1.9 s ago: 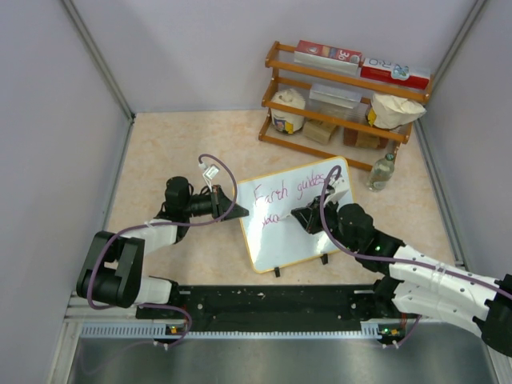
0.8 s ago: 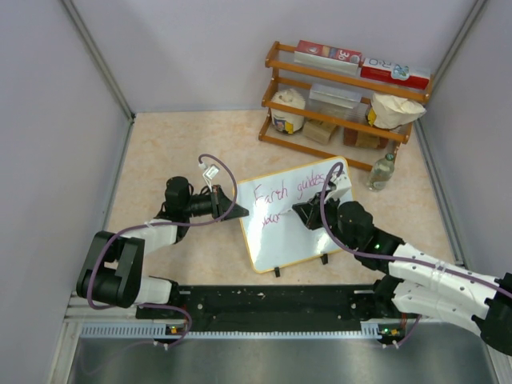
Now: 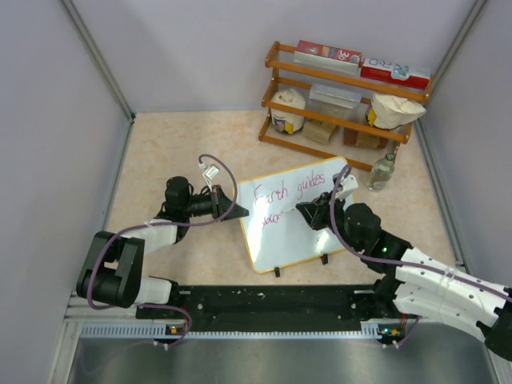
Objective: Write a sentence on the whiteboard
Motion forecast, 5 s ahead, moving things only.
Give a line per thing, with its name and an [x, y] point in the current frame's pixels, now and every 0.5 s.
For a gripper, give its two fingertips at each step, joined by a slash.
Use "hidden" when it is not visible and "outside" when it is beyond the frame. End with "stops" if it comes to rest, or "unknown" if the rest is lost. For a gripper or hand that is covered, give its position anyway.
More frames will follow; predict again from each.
white marker with magenta cap: [309, 203] [319, 198] [319, 201] [319, 205] [319, 208] [321, 205] [320, 202] stops
robot's right gripper: [299, 203]/[300, 203] [310, 198]/[311, 198] [310, 202]/[311, 202] [310, 205]/[311, 205] [310, 208]/[311, 208] [312, 206]/[313, 205] stops

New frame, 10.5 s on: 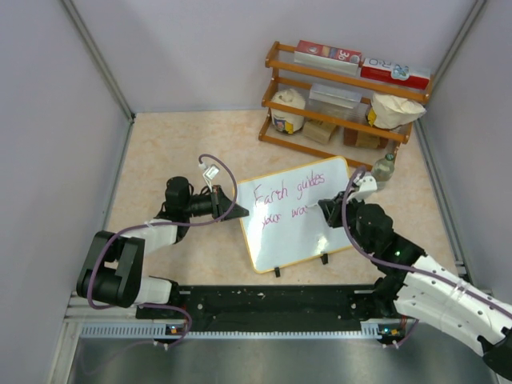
white marker with magenta cap: [330, 199] [333, 201] [334, 199] [333, 196] [332, 200] [331, 205] [330, 209] [331, 212] [333, 211] [333, 212] [328, 218]
robot's right gripper: [322, 200]/[323, 200] [325, 204]/[326, 204] [326, 199]/[327, 198] [325, 197]/[326, 197] [324, 201]/[325, 201] [322, 206]/[323, 206] [319, 211]/[320, 211] [323, 211]/[324, 211] [329, 207]/[330, 207] [324, 210]/[325, 210] [321, 215]/[321, 215]

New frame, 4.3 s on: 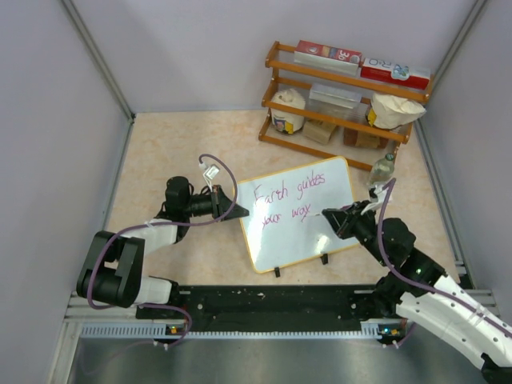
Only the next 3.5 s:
white marker with magenta cap: [334, 210] [330, 214] [325, 228] [322, 242] [321, 254] [320, 266] [323, 276] [326, 285]
robot's left gripper: [248, 212]/[248, 212] [247, 212]/[249, 213] [229, 200]/[243, 209] [212, 191]/[231, 199] [206, 179]/[225, 186] [206, 179]/[225, 185] [207, 179]/[226, 184] [211, 184]/[230, 187]
robot's right gripper: [325, 209]/[326, 209] [322, 212]/[323, 212] [320, 225]/[321, 225] [316, 251]/[317, 251] [316, 264]/[317, 264] [319, 262]/[326, 268] [322, 244]/[338, 254] [320, 228]/[344, 230]

